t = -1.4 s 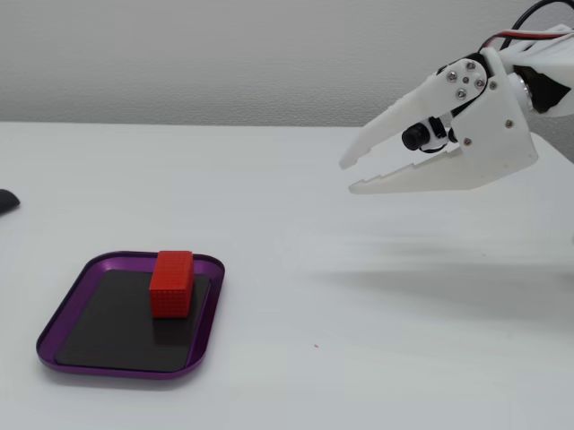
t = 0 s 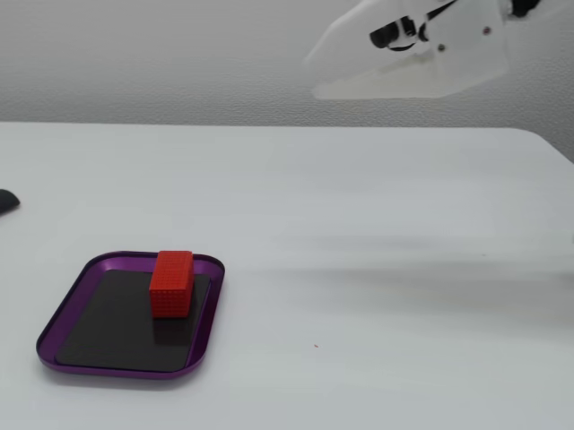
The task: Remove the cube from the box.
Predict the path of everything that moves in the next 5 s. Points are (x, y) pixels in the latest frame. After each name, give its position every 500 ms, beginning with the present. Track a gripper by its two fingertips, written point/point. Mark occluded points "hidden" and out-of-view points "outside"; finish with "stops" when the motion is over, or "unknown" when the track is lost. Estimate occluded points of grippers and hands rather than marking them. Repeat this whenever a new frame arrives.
red block: (171, 284) (171, 284) (171, 284) (171, 284) (171, 284) (170, 255) (130, 131) (265, 238) (325, 311) (312, 315) (304, 315)
white robot gripper: (305, 65)/(314, 93) (158, 113)/(224, 159) (125, 177)/(204, 216) (123, 219)/(203, 253) (130, 257)/(204, 282) (149, 249)/(191, 265) (107, 121)/(152, 149) (239, 229)/(289, 246) (300, 301)/(346, 307) (281, 294)/(336, 315) (263, 103)/(315, 165)

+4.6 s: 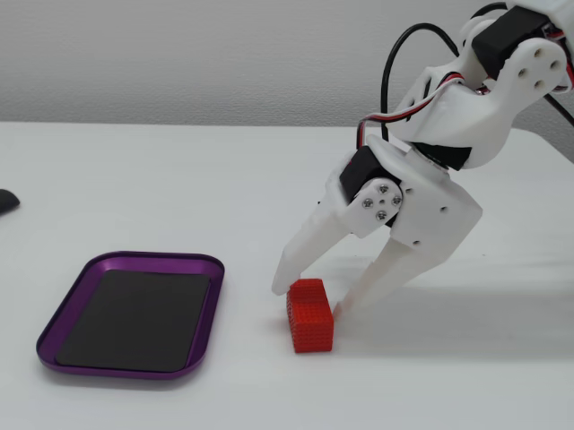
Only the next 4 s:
white robot gripper: (277, 292)/(335, 316) (260, 56)/(310, 127) (321, 22)/(349, 109) (343, 100)/(358, 157) (351, 193)/(356, 210) stops

